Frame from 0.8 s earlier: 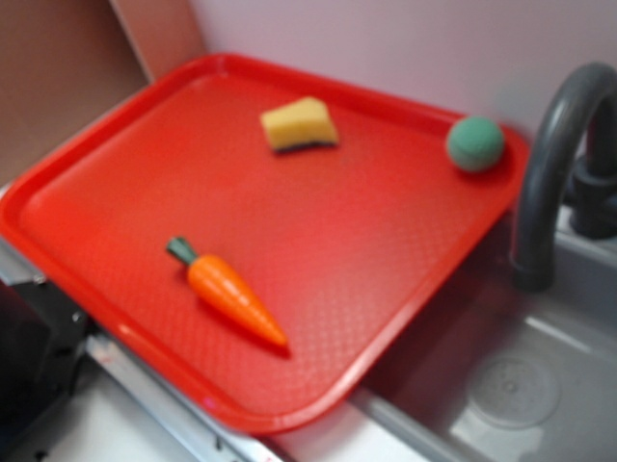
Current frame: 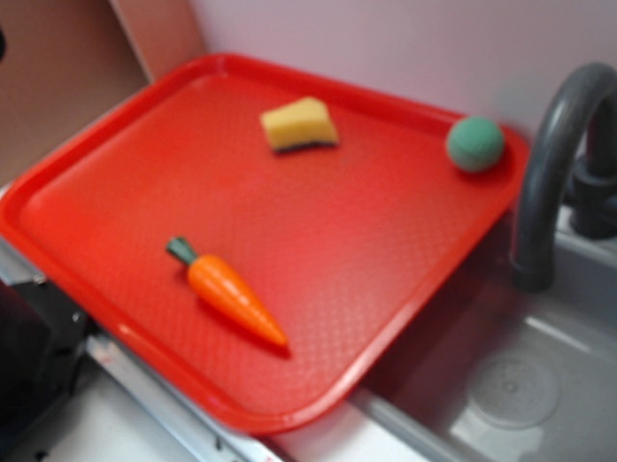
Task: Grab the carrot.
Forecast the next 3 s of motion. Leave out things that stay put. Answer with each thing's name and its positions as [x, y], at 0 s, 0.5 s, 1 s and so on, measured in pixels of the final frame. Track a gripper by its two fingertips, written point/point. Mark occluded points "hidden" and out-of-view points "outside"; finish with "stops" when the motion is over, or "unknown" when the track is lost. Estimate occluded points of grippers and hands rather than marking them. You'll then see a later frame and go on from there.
orange toy carrot: [228, 293] [228, 293] [228, 293] [228, 293] [230, 292] [239, 287] [253, 276]
black robot gripper: outside outside [116, 200]/[220, 138] [148, 251]/[238, 188] [189, 308]/[262, 248] [211, 317]/[273, 268] [228, 305]/[272, 271]

